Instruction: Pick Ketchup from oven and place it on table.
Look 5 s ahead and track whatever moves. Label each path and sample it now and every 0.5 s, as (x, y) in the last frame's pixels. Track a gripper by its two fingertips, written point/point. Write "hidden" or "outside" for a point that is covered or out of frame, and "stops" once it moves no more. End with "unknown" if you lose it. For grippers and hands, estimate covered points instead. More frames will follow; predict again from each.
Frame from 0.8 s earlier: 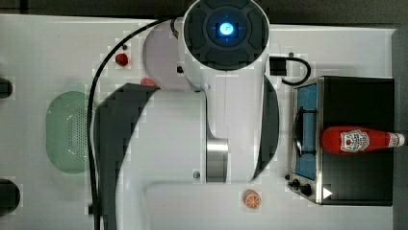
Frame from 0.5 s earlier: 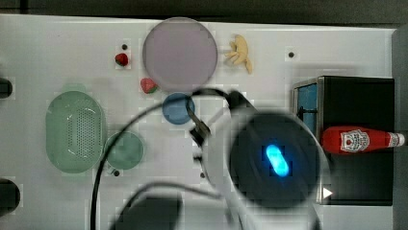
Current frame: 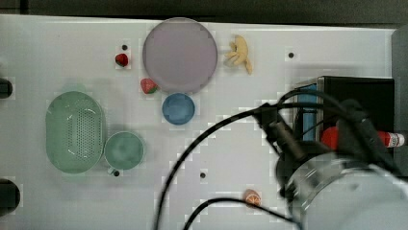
red ketchup bottle: (360, 140) (360, 140) (360, 140) (360, 140) (360, 139) (354, 130) (344, 117) (334, 104) hidden hidden hidden
gripper: (294, 162)/(265, 119) (334, 168)/(321, 130) (376, 163)/(372, 126) (372, 157)/(373, 124) (352, 157)/(352, 125) (354, 152)/(356, 127) (365, 155)/(363, 128) (342, 122)/(332, 92) (252, 95)/(235, 72) (223, 117)/(207, 99) (231, 137)/(219, 121)

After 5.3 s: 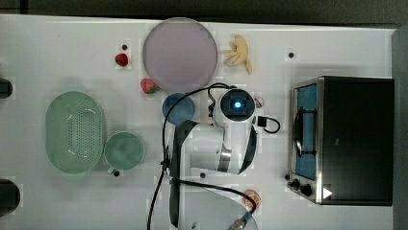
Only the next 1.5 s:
gripper: (232, 136)/(219, 119) (226, 141)/(209, 121) (223, 101)/(199, 75) (231, 95)/(198, 58)

